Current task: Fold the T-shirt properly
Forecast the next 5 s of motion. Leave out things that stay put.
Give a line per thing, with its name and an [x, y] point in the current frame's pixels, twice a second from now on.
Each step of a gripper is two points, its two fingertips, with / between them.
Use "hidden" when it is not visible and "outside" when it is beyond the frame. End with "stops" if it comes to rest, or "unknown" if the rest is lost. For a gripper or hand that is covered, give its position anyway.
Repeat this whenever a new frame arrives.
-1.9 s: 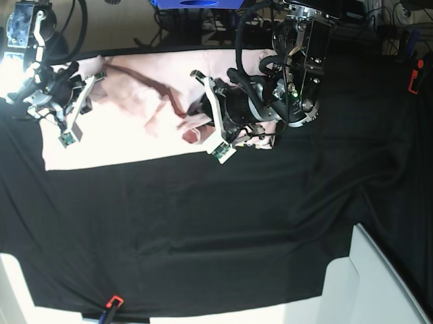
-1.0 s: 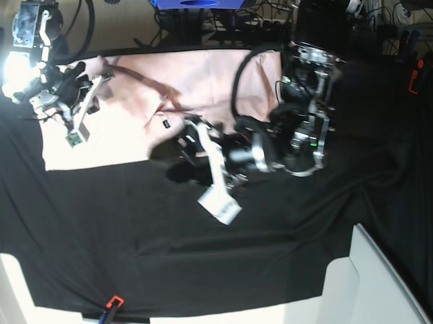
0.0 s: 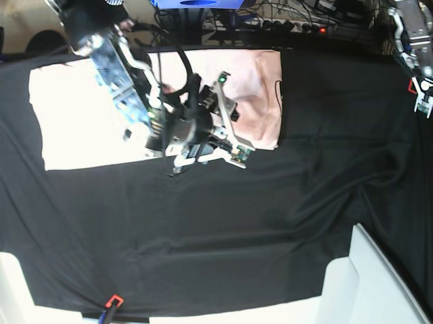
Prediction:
robot's left gripper: outside [431, 53]/[431, 53] [431, 58]/[430, 58] [430, 58]/[430, 58] [430, 59]/[430, 59] outside/[432, 60] [432, 65]/[432, 65] stops
robot's right gripper: [230, 115]/[219, 133] [238, 119]/[227, 136] [245, 123]/[235, 140] [243, 119]/[233, 134] [242, 120]/[242, 121] [208, 94]/[207, 95] [186, 77]/[185, 78] [181, 71]/[166, 85] [213, 94]/[204, 105] [212, 86]/[200, 99] [200, 91]/[188, 104]

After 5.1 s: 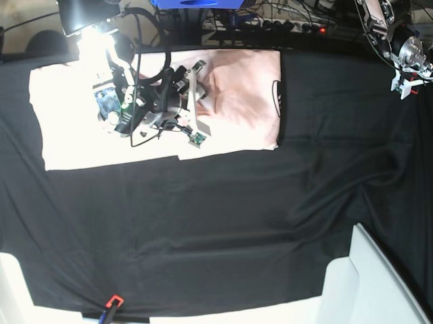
robot's left gripper: [432, 64]/[432, 64] [432, 64]/[432, 64] outside outside [431, 64]/[431, 64] [408, 72]/[405, 71] [385, 87]/[373, 86] [387, 86]/[375, 85] [395, 87]/[383, 86] stops
robot's right gripper: [201, 90]/[189, 103] [195, 79]/[195, 79] [173, 61]/[172, 61] [177, 95]/[177, 95] [205, 92]/[205, 92] [169, 73]/[169, 73] [90, 120]/[90, 120] [50, 129]/[19, 142] [36, 133]/[12, 129] [48, 129]/[27, 121] [79, 114]/[58, 112]

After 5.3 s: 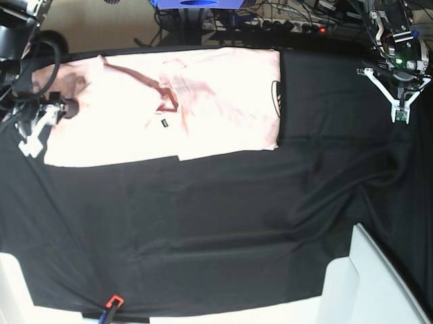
pale pink T-shirt with black lettering: [157, 108] [142, 113] [125, 117] [133, 116] [149, 113] [158, 110] stops
robot's left gripper: [397, 87]/[385, 86] [397, 86]/[385, 85] [400, 84]/[388, 83] [400, 85]/[388, 83] [399, 84]/[388, 83] [399, 79]/[387, 78] [398, 81]/[387, 79] [401, 77]/[389, 76] stops
robot's right gripper: [76, 108]/[65, 107] [58, 121]/[56, 121] [25, 138]/[23, 138] [75, 143]/[72, 143] [123, 127]/[119, 127] [160, 114]/[157, 115] [204, 103]/[171, 102] [170, 125]/[140, 120] [134, 142]/[103, 133] [166, 125]/[138, 121] [166, 114]/[164, 114]

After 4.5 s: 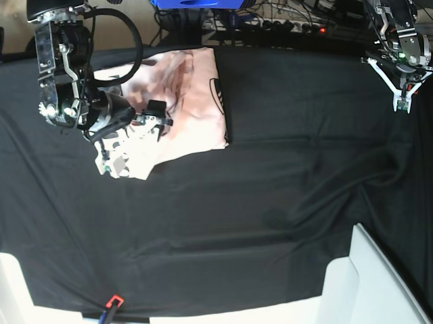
robot's left gripper: [400, 75]/[389, 73] [401, 75]/[389, 73] [401, 75]/[389, 73] [401, 75]/[389, 73] [401, 74]/[389, 72] [401, 74]/[390, 72] [399, 76]/[387, 74] [335, 91]/[322, 87] [331, 100]/[297, 89] [292, 90]/[260, 76] [285, 98]/[253, 83]
robot's right gripper: [166, 125]/[138, 121] [166, 114]/[164, 114] [196, 103]/[194, 103] [209, 116]/[207, 116] [218, 125]/[217, 125] [239, 116]/[219, 116] [168, 149]/[164, 149] [113, 120]/[113, 120] [111, 118]/[111, 118] [111, 118]/[111, 118] [116, 110]/[115, 110]

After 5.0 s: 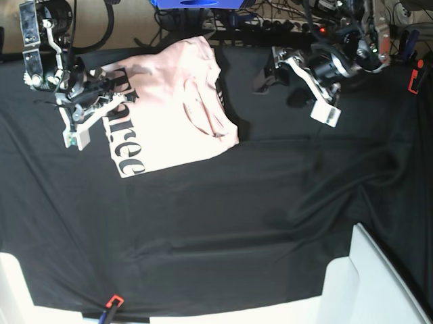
pale pink T-shirt with black lettering: [164, 109] [164, 109] [164, 109] [164, 109] [164, 109] [163, 110] [162, 111] [162, 111] [167, 110] [210, 124] [225, 149]
robot's left gripper: [285, 98]/[253, 83] [272, 101]/[241, 87] [258, 96]/[229, 86] [238, 96]/[211, 89] [217, 100]/[191, 92] [204, 113]/[178, 103] [195, 111]/[168, 99] [198, 109]/[177, 102] [192, 99]/[190, 98] [240, 117]/[237, 116] [257, 160]/[254, 158]
robot's right gripper: [116, 110]/[115, 110] [120, 130]/[112, 129] [105, 144]/[94, 142] [104, 143]/[93, 141] [105, 142]/[94, 140] [106, 137]/[96, 135] stops

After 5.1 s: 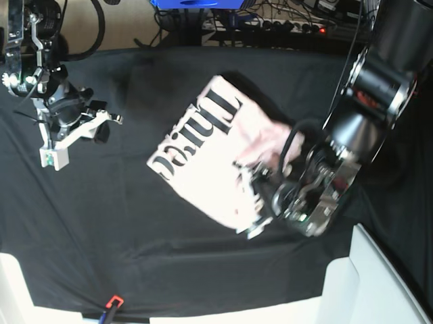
pale pink T-shirt with black lettering: [226, 154] [210, 165] [196, 171] [191, 169] [190, 173] [190, 177] stops
robot's left gripper: [251, 170]/[248, 168] [226, 195]/[224, 192] [213, 193]/[212, 190] [199, 194]/[199, 191] [193, 200]/[192, 196] [201, 233]/[204, 202] [205, 240]/[196, 221] [240, 180]/[240, 180] [224, 163]/[224, 163] [232, 132]/[232, 132] [231, 160]/[230, 159]
robot's right gripper: [106, 137]/[96, 135] [106, 137]/[96, 135] [106, 138]/[96, 136] [106, 139]/[95, 137] [106, 141]/[95, 139] [106, 141]/[95, 139] [122, 136]/[111, 135] [123, 124]/[123, 124] stops

